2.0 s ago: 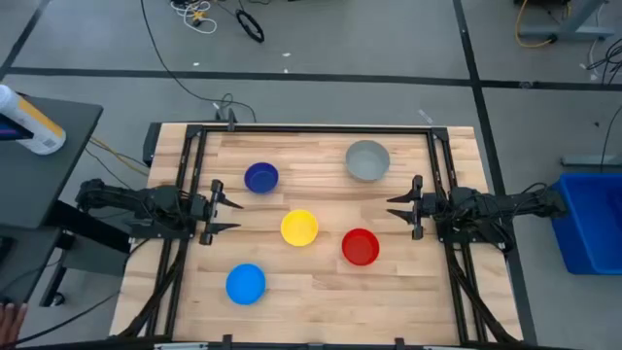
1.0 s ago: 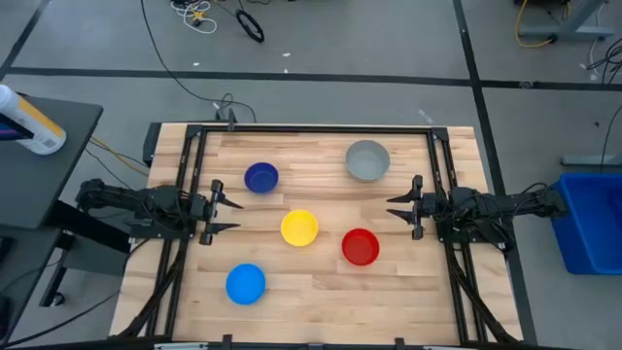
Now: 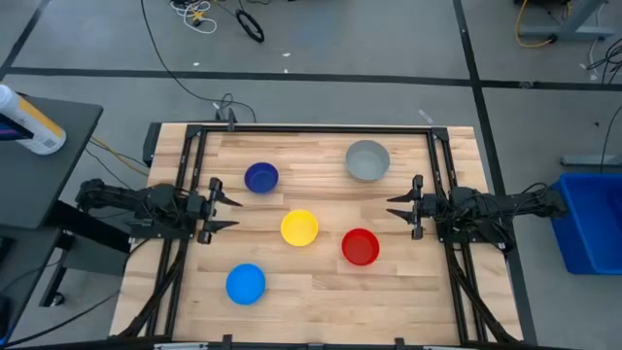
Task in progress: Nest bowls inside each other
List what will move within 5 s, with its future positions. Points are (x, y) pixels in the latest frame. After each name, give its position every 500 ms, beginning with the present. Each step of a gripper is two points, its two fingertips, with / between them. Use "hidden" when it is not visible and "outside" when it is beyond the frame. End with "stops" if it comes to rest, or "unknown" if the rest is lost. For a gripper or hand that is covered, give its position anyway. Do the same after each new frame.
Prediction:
red bowl: (361, 247) (361, 247) (361, 247) (361, 247) (355, 233) (353, 216) (358, 194) (363, 173) (365, 164) stops
robot's left gripper: (242, 205)/(239, 221) (236, 185)/(236, 201) (239, 182)/(241, 196) stops
robot's right gripper: (386, 210)/(386, 201) (384, 217)/(383, 209) (375, 231)/(375, 221) (361, 240)/(363, 229) (361, 231)/(361, 230) (350, 181)/(350, 181) (376, 137)/(376, 137) (374, 156)/(374, 156) (368, 153)/(375, 146) (335, 181)/(340, 172) (312, 218)/(316, 208)

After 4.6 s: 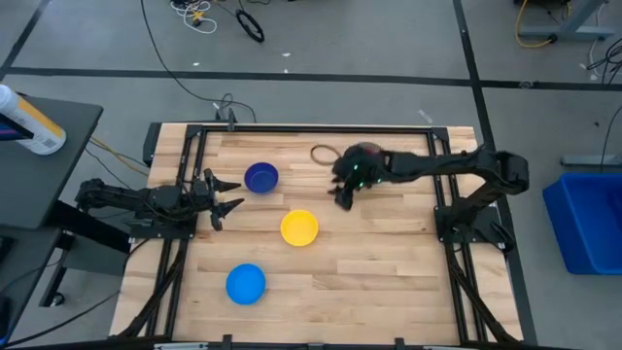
yellow bowl: (299, 227) (299, 227) (299, 227) (300, 229) (304, 233) (325, 193) (358, 155) (363, 161) (363, 164) stops
robot's right gripper: (329, 192)/(333, 182) (310, 221)/(313, 211) (309, 220)/(313, 209) (308, 221)/(311, 212) (308, 220)/(308, 219) (333, 171)/(333, 171) (372, 136)/(372, 136) (373, 152)/(373, 152) (371, 157)/(375, 154) (345, 155)/(353, 146) (297, 177)/(303, 169)

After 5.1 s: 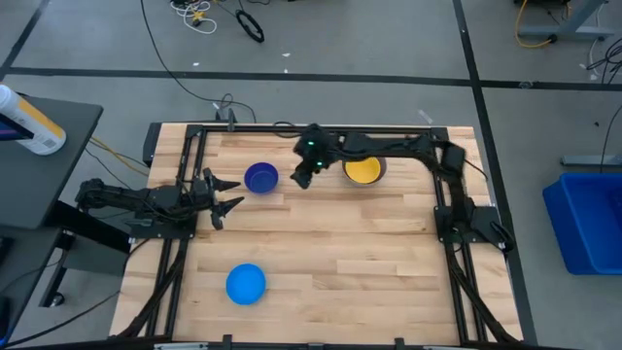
dark blue bowl: (261, 178) (261, 178) (259, 179) (256, 180) (242, 181) (240, 182) (239, 182) (239, 182) (243, 183) (265, 178) (326, 170)
robot's left gripper: (241, 184)/(244, 197) (241, 184)/(244, 197) (241, 183)/(244, 197) (241, 183)/(244, 196) (241, 184)/(244, 197) (239, 181)/(245, 192) (238, 190)/(247, 200) (243, 194)/(251, 204) (255, 194)/(255, 194) (273, 190)/(273, 190) (331, 186)/(331, 186)
robot's right gripper: (292, 177)/(298, 170) (276, 178)/(282, 172) (272, 181)/(278, 175) (268, 179)/(273, 174) (270, 189)/(275, 184) (274, 196)/(279, 190) (277, 205)/(280, 196) (287, 206)/(291, 193) (287, 217)/(289, 204) (353, 197)/(355, 185) (382, 213)/(383, 203)

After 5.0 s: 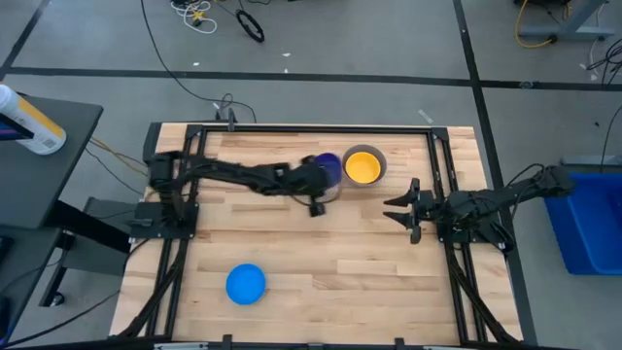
dark blue bowl: (326, 170) (361, 157) (362, 166) stops
light blue bowl: (246, 284) (246, 284) (246, 284) (246, 284) (246, 284) (246, 284) (245, 285) (243, 291) (288, 261) (331, 184) (359, 167)
robot's left gripper: (331, 186)/(331, 186) (361, 174)/(361, 174) (361, 181)/(361, 181) (362, 172)/(363, 183) (329, 183)/(329, 199) (268, 246)/(270, 262) (249, 264)/(252, 279) (251, 270)/(251, 276) (290, 241)/(290, 241) (329, 161)/(329, 161) (357, 151)/(357, 151)

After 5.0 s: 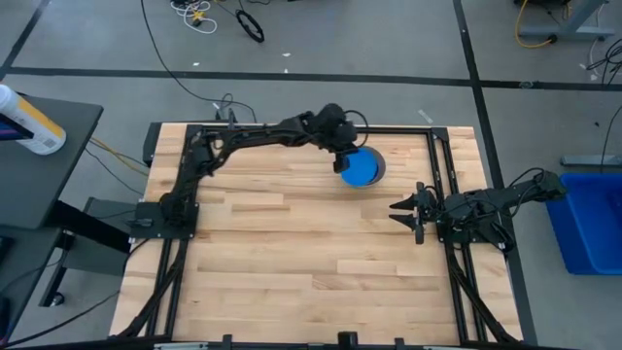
robot's left gripper: (357, 151)/(357, 151) (355, 146)/(355, 146) (356, 149)/(356, 149) (354, 153)/(354, 153) (352, 151)/(353, 160) (352, 146)/(353, 160) (309, 189)/(287, 197) (284, 190)/(270, 204) (265, 190)/(259, 208) (266, 190)/(266, 209) (256, 194)/(255, 211)

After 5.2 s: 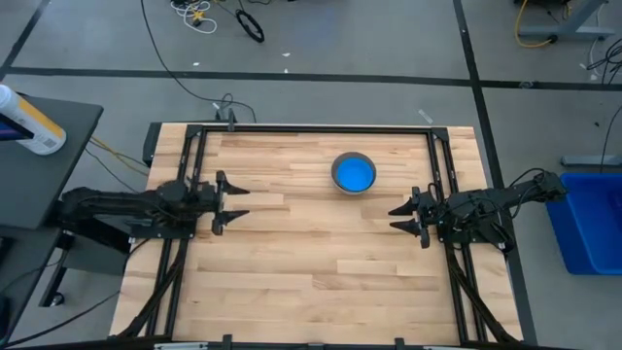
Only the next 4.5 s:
robot's right gripper: (389, 224)/(388, 214) (388, 220)/(388, 209) (392, 215)/(392, 203) (403, 243)/(397, 230) (389, 207)/(391, 194) (387, 214)/(386, 202) stops

